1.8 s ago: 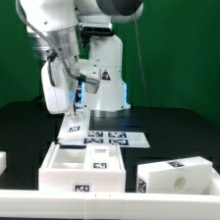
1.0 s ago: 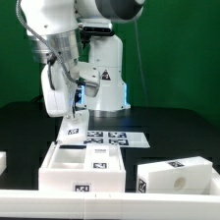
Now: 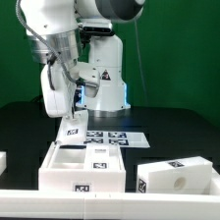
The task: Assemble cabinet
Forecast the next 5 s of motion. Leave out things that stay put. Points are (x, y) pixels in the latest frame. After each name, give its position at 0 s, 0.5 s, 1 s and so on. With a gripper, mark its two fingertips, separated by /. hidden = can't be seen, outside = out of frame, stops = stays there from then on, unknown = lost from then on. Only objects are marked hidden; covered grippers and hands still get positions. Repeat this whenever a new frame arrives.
white cabinet door with handle: (73, 127) (73, 127) (72, 127) (72, 128) (72, 128) (73, 130) (74, 131) (75, 133) (71, 136) (71, 137) (71, 142)
gripper: (69, 118)/(69, 119) (68, 118)/(68, 119) (68, 118)/(68, 120) (68, 118)/(68, 120) (68, 119)/(67, 120) (69, 120)/(69, 121) (71, 120)/(71, 122) (71, 123)/(71, 124) (68, 126)/(68, 127) (68, 126)/(68, 128) (67, 131)/(67, 133)

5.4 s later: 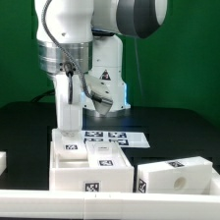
white cabinet door with handle: (69, 143) (70, 147) (72, 150) (74, 153) (79, 156) stops
white cabinet door with handle: (105, 156) (105, 155) (107, 155) (108, 155) (110, 155) stops
white cabinet body: (89, 169) (89, 168) (91, 168) (93, 168) (94, 168) stops
gripper: (66, 132)/(66, 133) (67, 137)/(67, 138) (70, 140)/(71, 141) (72, 141)/(73, 143) (75, 145)/(75, 147) (75, 144)/(77, 148) (76, 123)/(79, 138) (115, 121)/(120, 137) (116, 123)/(121, 141) (158, 140)/(173, 160) (161, 155)/(175, 178)

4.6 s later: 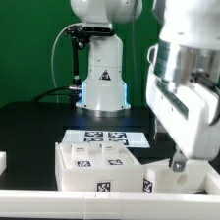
white cabinet door with handle: (80, 156) (80, 156) (78, 156) (75, 155) (64, 155) (64, 155) (59, 155) stops
white cabinet door with handle: (111, 155) (111, 155) (109, 156) (107, 157) (96, 155) (96, 155) (90, 154) stops
white cabinet body: (95, 168) (95, 168) (94, 169) (91, 169) (80, 168) (80, 168) (75, 168) stops
white cabinet top block with hole: (176, 177) (176, 177) (174, 176) (169, 174) (155, 138) (151, 145) (152, 154) (151, 158) (147, 166) stops
gripper: (162, 144)/(176, 165) (160, 156)/(174, 179) (156, 162)/(163, 174) (150, 154)/(154, 162) (140, 123)/(143, 129) (137, 124)/(141, 130) (144, 134)/(146, 139) (141, 137)/(143, 144) (123, 112)/(128, 123) (129, 115)/(125, 126) (126, 118)/(123, 129)

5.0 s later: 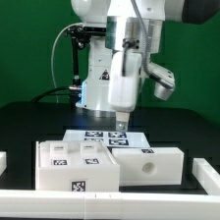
gripper: (126, 118)/(123, 129) (120, 117)/(127, 129) (100, 117)/(133, 129) (93, 117)/(131, 124) (74, 116)/(110, 117) (48, 117)/(83, 116) (41, 121)/(76, 121) (46, 136)/(80, 138) (46, 137)/(80, 138) (51, 144)/(84, 143) (49, 145)/(83, 144)

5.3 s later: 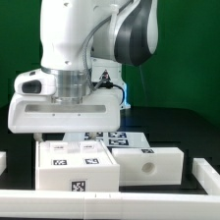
white cabinet door with handle: (59, 155) (59, 155) (59, 155) (59, 155) (59, 155) (59, 155) (58, 156) (49, 153) (47, 147) (45, 140) (46, 140)
white cabinet door with handle: (90, 154) (90, 154) (90, 154) (90, 154) (90, 154) (90, 154) (89, 155) (82, 152) (80, 146) (79, 139) (81, 139)
white cabinet body: (75, 168) (75, 168) (75, 168) (75, 168) (75, 168) (75, 168) (74, 168) (67, 165) (65, 159) (63, 151) (64, 149)
gripper: (47, 153)/(81, 153) (44, 159)/(78, 159) (47, 160)/(80, 161) (45, 160)/(79, 161) (40, 160)/(75, 160) (45, 162)/(80, 162) (50, 162)/(74, 162) (59, 162)/(62, 162) (56, 152)/(56, 152) (55, 127)/(55, 127) (58, 124)/(59, 124)

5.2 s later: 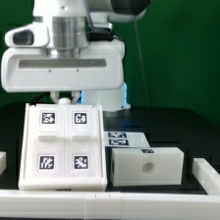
white cabinet door with handle: (46, 140) (44, 140) (49, 148) (50, 148) (50, 148) (50, 148) (50, 148) (50, 148) (49, 150) stops
white cabinet door with handle: (81, 140) (79, 141) (80, 147) (82, 147) (82, 146) (82, 146) (82, 147) (81, 148) (80, 151) stops
white cabinet body: (64, 148) (62, 148) (64, 161) (64, 164) stops
gripper: (66, 112)/(66, 112) (70, 110)/(70, 110) (72, 98)/(72, 98) (72, 96)/(72, 96) (56, 111)/(81, 110) (47, 111)/(83, 110) (47, 129)/(79, 130) (43, 132)/(77, 135) (43, 133)/(78, 135) (46, 136)/(79, 138) (51, 143)/(84, 146)

